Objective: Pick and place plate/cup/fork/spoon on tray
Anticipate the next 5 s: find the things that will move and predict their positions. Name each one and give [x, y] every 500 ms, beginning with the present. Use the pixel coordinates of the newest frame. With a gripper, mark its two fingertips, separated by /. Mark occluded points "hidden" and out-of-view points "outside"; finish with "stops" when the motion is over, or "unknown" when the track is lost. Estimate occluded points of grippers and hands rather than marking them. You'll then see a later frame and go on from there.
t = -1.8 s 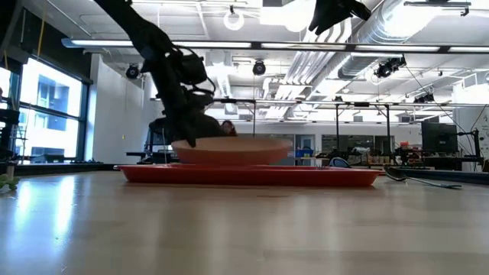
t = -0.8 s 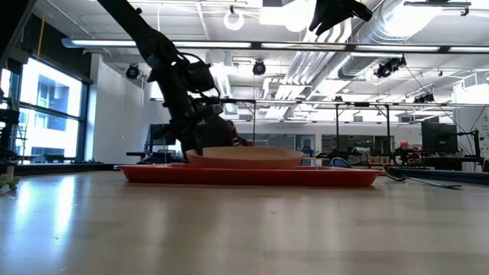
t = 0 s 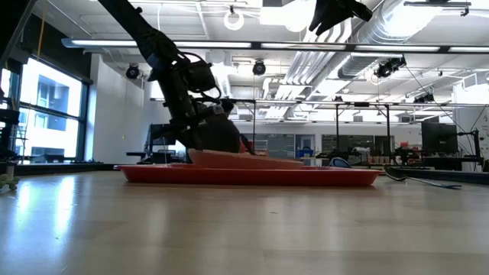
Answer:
metal spoon: [419, 179] [419, 179] [419, 179] [419, 179] [419, 179] [419, 179] [419, 179] [419, 179] [420, 179] [410, 172] [370, 141]
robot's left gripper: [200, 154]/[201, 154] [198, 155]/[199, 154] [202, 119]/[203, 118] [204, 73]/[204, 72] [203, 70]/[204, 70] [204, 70]/[205, 69] [209, 64]/[209, 63] stops
robot's right gripper: [310, 31]/[315, 35] [310, 31]/[315, 35] [327, 38]/[333, 42] [369, 50]/[377, 52] [363, 60]/[376, 61] [394, 91]/[407, 90] [402, 134]/[416, 134] [402, 167]/[416, 168] [408, 185]/[417, 185] [409, 184]/[409, 184] [369, 151]/[369, 151]

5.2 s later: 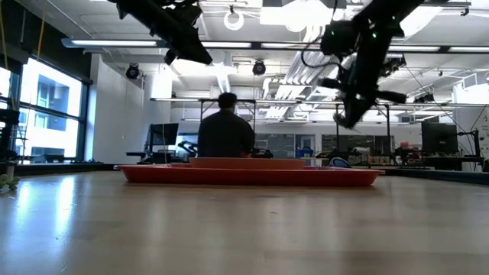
metal spoon: [348, 122] [318, 95] [309, 132] [313, 155] [316, 166] stops
robot's left gripper: [210, 62]/[211, 61] [210, 62]/[211, 61] [210, 62]/[211, 61] [210, 62]/[211, 61] [210, 62]/[211, 61] [210, 62]/[211, 61] [210, 62]/[211, 61] [210, 62]/[211, 61] [211, 62]/[214, 58] [236, 24]/[238, 17] outside
robot's right gripper: [348, 131]/[348, 131] [316, 99]/[316, 99] [307, 132]/[307, 132] [312, 162]/[312, 162] [318, 173]/[318, 173] [318, 177]/[318, 177] [316, 177]/[320, 178] [314, 160]/[319, 161] [303, 101]/[307, 103] [299, 24]/[302, 28] outside

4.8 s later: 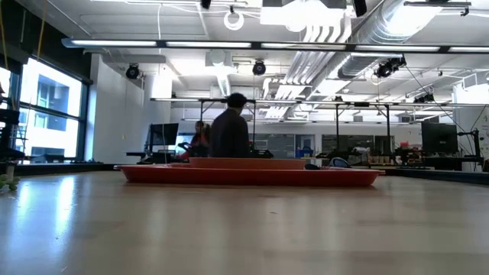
robot's left gripper: outside outside outside outside outside outside outside [239, 3]/outside [237, 6]/outside [236, 7]/outside [212, 21]/[215, 12]
robot's right gripper: outside outside outside outside outside outside outside outside outside outside [416, 12]/[416, 12]

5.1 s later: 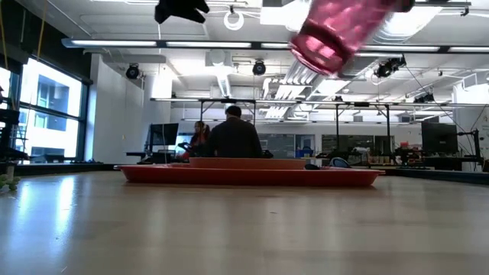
pink translucent cup: [345, 17] [277, 8] [226, 8] [239, 39] [254, 78] [258, 111] [257, 117] [255, 118] stops
robot's left gripper: [205, 22]/[208, 14] [178, 16]/[182, 10] [172, 14]/[176, 9] [170, 16]/[174, 11] [170, 17]/[173, 12] [170, 17]/[173, 12] [170, 17]/[173, 12] [170, 17]/[173, 12] [170, 17]/[173, 12] [170, 17]/[173, 12] [178, 9]/outside
robot's right gripper: outside outside outside [267, 31]/[267, 31] [272, 66]/[272, 66] [276, 93]/[276, 93] [276, 95]/[277, 96] [264, 85]/[269, 89] [261, 70]/[266, 74] [263, 44]/[269, 48] [278, 2]/[283, 6]

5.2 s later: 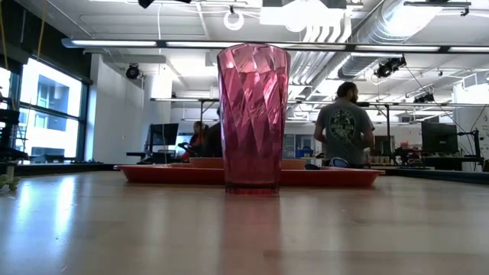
pink translucent cup: [253, 118] [253, 118] [253, 118] [253, 118] [253, 118] [252, 118] [256, 111] [238, 87] [214, 86] [192, 101] [187, 121]
robot's left gripper: [190, 1]/outside [218, 1]/outside [232, 33]/[242, 14] [234, 62]/[246, 45] [233, 77]/[246, 61] [229, 96]/[242, 84] [234, 91]/[235, 91] [220, 71]/[220, 71] [200, 68]/[200, 67] [181, 81]/[181, 81] [178, 100]/[178, 99]

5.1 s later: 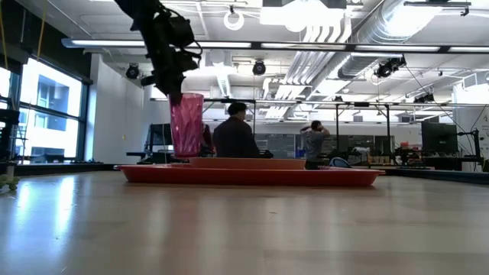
pink translucent cup: [186, 125] [186, 136] stops
robot's left gripper: [178, 104]/[179, 104] [179, 118]/[179, 118] [178, 119]/[179, 119] [176, 119]/[181, 118] [182, 96]/[187, 95] [193, 43]/[197, 38] outside [144, 9]/outside [125, 48]/[117, 38] [125, 87]/[121, 79] [126, 87]/[122, 80]
robot's right gripper: outside outside outside outside outside outside outside/[318, 1] outside outside outside outside

